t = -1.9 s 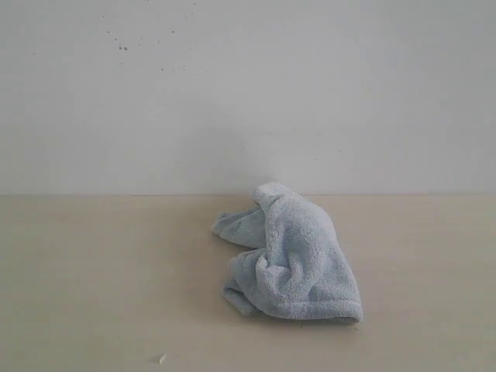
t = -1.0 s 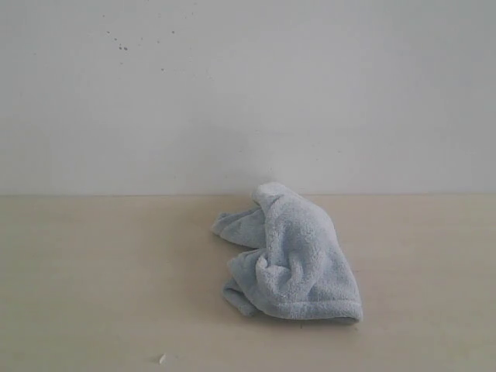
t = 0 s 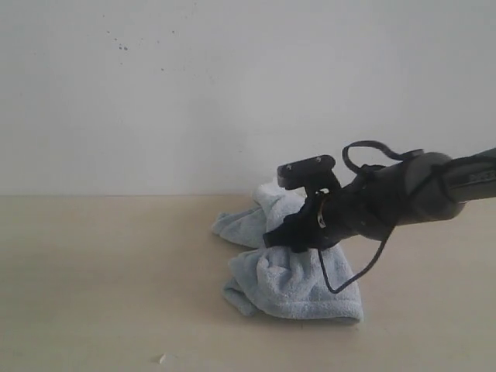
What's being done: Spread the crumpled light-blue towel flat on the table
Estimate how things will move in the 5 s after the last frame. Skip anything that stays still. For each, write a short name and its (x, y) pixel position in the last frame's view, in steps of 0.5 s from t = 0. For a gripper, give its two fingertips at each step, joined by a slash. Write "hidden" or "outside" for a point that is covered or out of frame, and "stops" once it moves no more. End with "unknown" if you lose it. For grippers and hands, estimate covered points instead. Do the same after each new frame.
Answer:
light-blue towel: (293, 260) (298, 266) (284, 318) (244, 345) (252, 343) (260, 341) (252, 346) (252, 346) (252, 346) (250, 343) (267, 332)
robot's right gripper: (286, 238)/(312, 230) (311, 251)/(314, 250) (299, 315)/(303, 314) (244, 365)/(248, 360) outside outside (221, 343)/(257, 302) (259, 286)/(290, 265) (252, 307)/(281, 286) (258, 326)/(280, 306) (283, 301)/(284, 300)

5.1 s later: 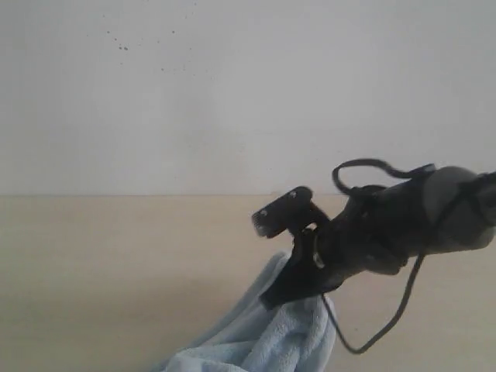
light-blue towel: (271, 329) (338, 300) (403, 299) (433, 334) (459, 360) (467, 355) (476, 350) (473, 348) (472, 346) (415, 346) (346, 347)
robot's left gripper: outside outside outside outside outside outside outside (103, 272)/(105, 272) (181, 345)/(196, 349) outside outside
robot's right gripper: (297, 277)/(298, 277) (380, 176)/(381, 175) (479, 152)/(480, 151) outside outside outside outside outside outside stops

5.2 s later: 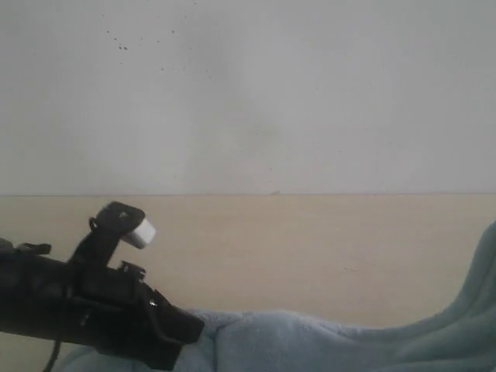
light-blue towel: (318, 347) (342, 353) (391, 355) (442, 354) (442, 352) (444, 349) (446, 348) (445, 346) (444, 345) (443, 345) (391, 350)
robot's left gripper: (196, 332)/(199, 334) (84, 263)/(87, 267) outside outside outside outside outside outside outside outside outside

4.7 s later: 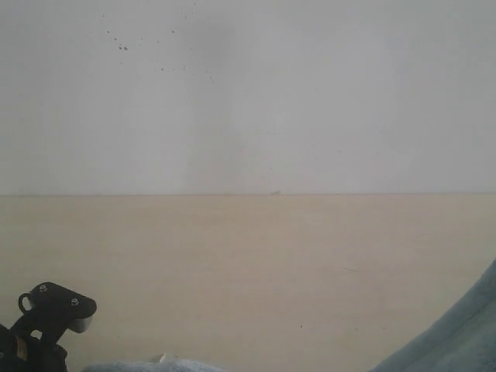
light-blue towel: (443, 345) (357, 353) (316, 356) (276, 358) (240, 364) (256, 354) (22, 360) (17, 362) hidden hidden hidden
robot's left gripper: outside (51, 329)/(55, 331) outside stops

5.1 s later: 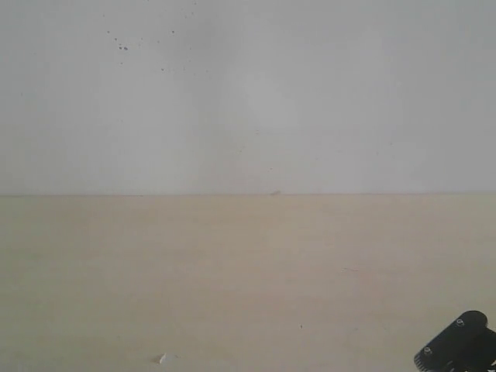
light-blue towel: hidden hidden hidden hidden hidden hidden hidden (357, 347) (397, 349) (457, 352) (391, 330)
robot's right gripper: outside outside outside outside outside (441, 367)/(441, 367) outside outside outside outside outside

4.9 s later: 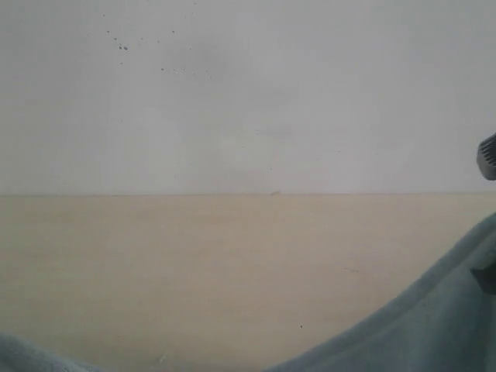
light-blue towel: (411, 330) (314, 329) (275, 335) (355, 344) (335, 343) (254, 337) (256, 337) (256, 337) (268, 336) (288, 333) (291, 333)
robot's left gripper: outside outside outside outside outside outside outside outside outside outside outside/(25, 287)
robot's right gripper: outside outside outside outside (453, 215)/(453, 215) (478, 214)/(483, 212) (461, 332)/(461, 332) (432, 357)/(433, 357) (464, 359)/(464, 359) outside outside

